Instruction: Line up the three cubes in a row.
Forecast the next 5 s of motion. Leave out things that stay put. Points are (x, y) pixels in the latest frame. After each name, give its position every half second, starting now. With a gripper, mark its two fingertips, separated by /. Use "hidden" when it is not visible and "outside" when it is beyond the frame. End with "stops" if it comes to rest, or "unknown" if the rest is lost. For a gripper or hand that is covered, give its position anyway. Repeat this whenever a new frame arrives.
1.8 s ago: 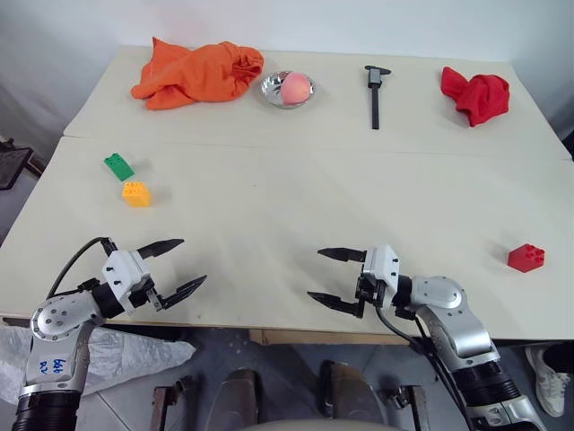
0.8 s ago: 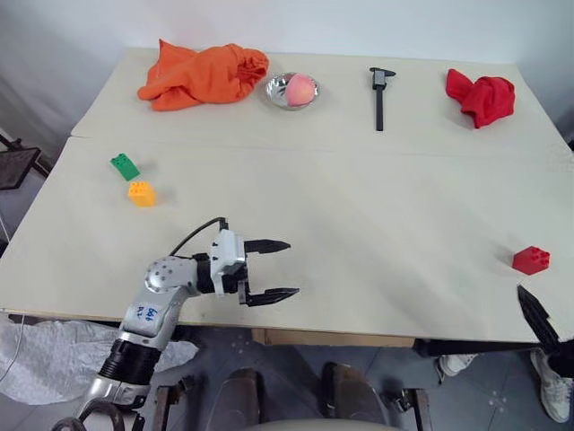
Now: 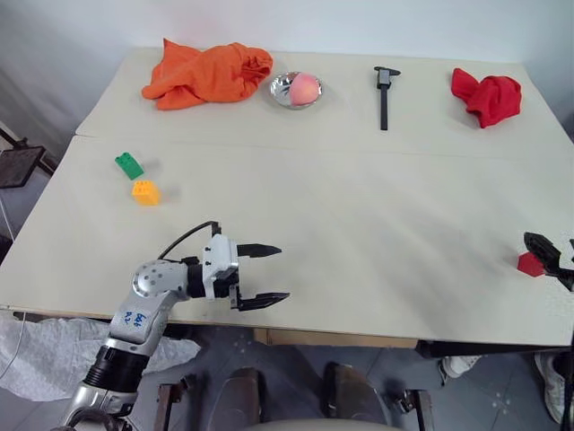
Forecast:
red cube: (535, 262) (534, 258) (430, 211) (377, 224) (367, 226) (369, 227) (371, 229) stops
green cube: (129, 165) (125, 167) (117, 170) (115, 169) (106, 173) (108, 172) (111, 170) (113, 169) hidden (108, 154) (178, 156)
yellow cube: (146, 192) (142, 194) (135, 197) (133, 196) (125, 200) (127, 199) (130, 198) (131, 196) stops
left gripper: (282, 251)/(290, 294) (283, 248)/(291, 293) (262, 231)/(274, 272) (249, 227)/(265, 266) (237, 230)/(255, 266) (154, 202)/(182, 220) (71, 175)/(109, 174) (71, 164)/(107, 159) (99, 165)/(124, 166) (102, 154)/(120, 159) (170, 145)/(183, 157)
right gripper: (570, 240)/(526, 233) (538, 249)/(509, 258) (424, 207)/(413, 219) (376, 213)/(369, 235) (362, 210)/(363, 246) (352, 209)/(348, 248) (341, 209)/(333, 251) (333, 210)/(324, 253) (329, 213)/(320, 255) (328, 216)/(319, 258) (359, 215)/(346, 256)

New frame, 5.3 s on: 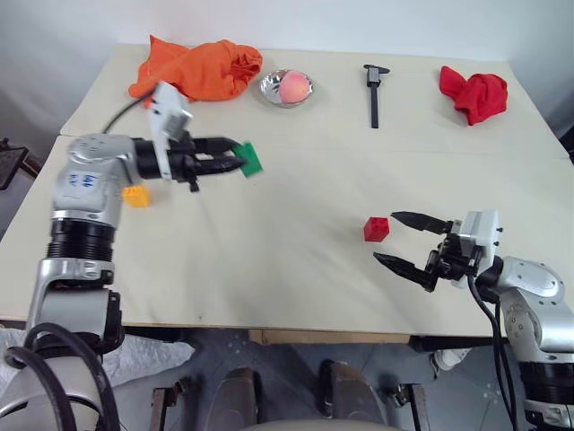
green cube: (248, 159) (304, 210) (328, 225) stops
yellow cube: (136, 194) (140, 192) (138, 193) (139, 192) (136, 193) (136, 193) (136, 193) (134, 194) (182, 202) (245, 216) (280, 227)
left gripper: (239, 145)/(247, 162) (302, 196)/(305, 213) (329, 212)/(330, 226) (331, 204)/(332, 224) (247, 186)/(265, 219) (146, 198)/(181, 216) (67, 217)/(113, 212) (107, 193)/(137, 188) (174, 195)/(188, 204) (242, 203)/(248, 223) (279, 214)/(281, 234)
right gripper: (390, 214)/(373, 253) (404, 232)/(383, 270) (409, 246)/(387, 282) (415, 244)/(394, 279) (374, 228)/(360, 269) (346, 221)/(338, 268) (343, 224)/(337, 272) (342, 226)/(335, 272) (362, 232)/(351, 277) (383, 239)/(368, 282) (385, 247)/(369, 289)

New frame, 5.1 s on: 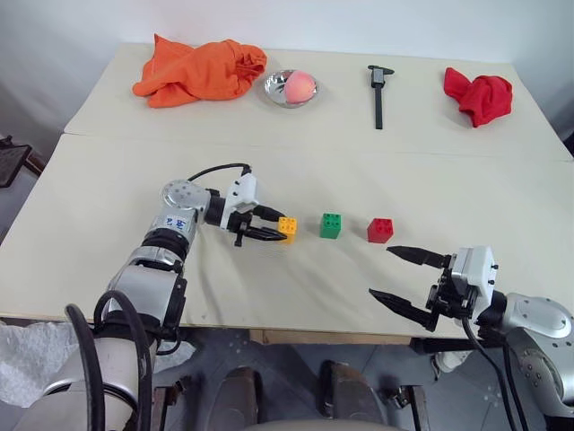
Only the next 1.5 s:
left gripper: (286, 216)/(288, 236) (276, 210)/(278, 235) (260, 203)/(262, 234) (229, 198)/(233, 233)
right gripper: (386, 249)/(369, 290) (388, 248)/(370, 291) (389, 247)/(373, 290) (402, 236)/(385, 279)

